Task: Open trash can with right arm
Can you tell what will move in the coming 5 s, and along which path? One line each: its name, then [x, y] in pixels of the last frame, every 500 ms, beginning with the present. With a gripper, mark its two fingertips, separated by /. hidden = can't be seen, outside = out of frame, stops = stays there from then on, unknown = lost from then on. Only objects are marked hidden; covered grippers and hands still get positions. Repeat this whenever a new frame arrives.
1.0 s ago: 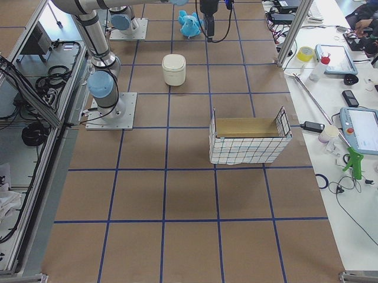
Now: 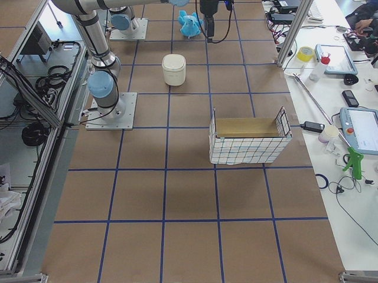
black robot gripper: [210, 42]/[210, 41] [210, 42]/[210, 41] [210, 42]/[211, 41] [210, 42]/[211, 41] [208, 41]/[208, 40] [203, 40]/[204, 38] [199, 38]/[200, 37] [191, 44]/[192, 43] [179, 55]/[180, 54] [177, 61]/[178, 60] [176, 64]/[177, 63]

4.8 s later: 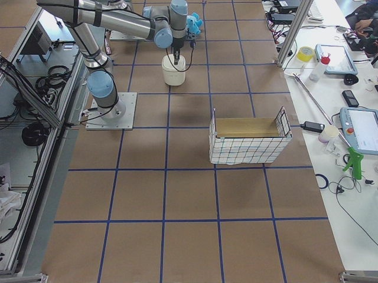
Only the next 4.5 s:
cream trash can lid: [174, 61] [174, 61] [174, 61] [174, 61] [173, 60] [173, 56] [173, 51] stops
black robot gripper: [176, 64]/[177, 63] [176, 65]/[177, 64] [176, 65]/[176, 64] [176, 65]/[176, 63] [176, 63]/[177, 62] [184, 53]/[185, 52] [194, 42]/[194, 41] [202, 41]/[202, 40] [209, 40]/[210, 39] [217, 40]/[218, 38]

